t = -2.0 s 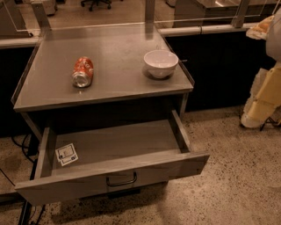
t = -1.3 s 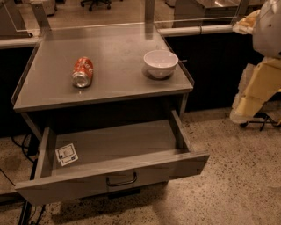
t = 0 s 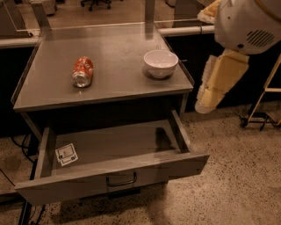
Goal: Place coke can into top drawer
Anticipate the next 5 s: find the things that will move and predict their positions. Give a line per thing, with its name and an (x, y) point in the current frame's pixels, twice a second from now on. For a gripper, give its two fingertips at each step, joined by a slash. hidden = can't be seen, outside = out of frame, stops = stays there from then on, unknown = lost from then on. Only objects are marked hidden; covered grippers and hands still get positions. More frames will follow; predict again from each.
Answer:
yellow-fingered robot gripper: (202, 109)/(199, 17) (183, 98)/(177, 12) (171, 90)/(162, 10) (164, 83)/(153, 8) (147, 74)/(130, 9) (145, 72)/(129, 8) (133, 66)/(118, 8) (114, 61)/(100, 9) (108, 60)/(94, 9) (107, 61)/(95, 11) (108, 65)/(98, 17)

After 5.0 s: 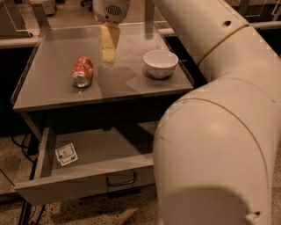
yellow-fingered robot gripper: (108, 65)/(98, 17) (104, 67)/(96, 20) (99, 67)/(92, 23) (81, 68)/(77, 27) (80, 70)/(77, 31) (81, 74)/(79, 37) (80, 76)/(80, 40) (79, 77)/(79, 43) (81, 79)/(83, 45) (81, 79)/(84, 46) (82, 80)/(85, 47)

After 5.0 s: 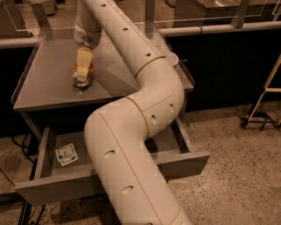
red coke can: (83, 72) (83, 72) (83, 72) (83, 72) (83, 72) (83, 72) (83, 72) (83, 72) (83, 72) (81, 70) (74, 63)
yellow-fingered robot gripper: (82, 80)/(85, 47) (82, 80)/(85, 48) (82, 81)/(85, 49) (82, 82)/(85, 50) (82, 83)/(85, 51) (82, 84)/(84, 52) (82, 85)/(84, 53) (81, 84)/(84, 59) (81, 83)/(84, 60) (79, 81)/(82, 59) (72, 75)/(76, 52)

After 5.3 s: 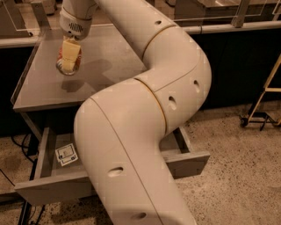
red coke can: (69, 58) (69, 59) (72, 63) (75, 76) (76, 82) (80, 86) (86, 98) (90, 111) (91, 124) (93, 126) (100, 132)
yellow-fingered robot gripper: (67, 71)/(71, 48) (67, 71)/(71, 48) (68, 76)/(75, 52) (70, 88)/(79, 65) (72, 95)/(81, 71) (74, 100)/(85, 76) (79, 111)/(92, 87) (81, 125)/(97, 101) (82, 140)/(98, 115) (83, 141)/(100, 117) (89, 146)/(107, 124)

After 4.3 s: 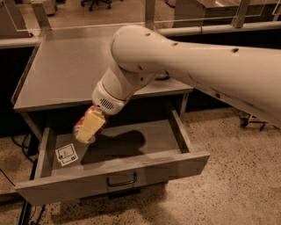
red coke can: (91, 124) (97, 130) (104, 136) (109, 139) (112, 141) (114, 143) (116, 142) (116, 141) (114, 143) (113, 144) (111, 147)
yellow-fingered robot gripper: (81, 140)/(98, 115) (87, 144)/(105, 122) (92, 148)/(111, 128) (96, 151)/(116, 132) (99, 152)/(119, 134) (101, 153)/(122, 136) (103, 152)/(124, 135) (103, 150)/(124, 134) (102, 151)/(123, 136) (101, 153)/(121, 139) (100, 155)/(119, 142)

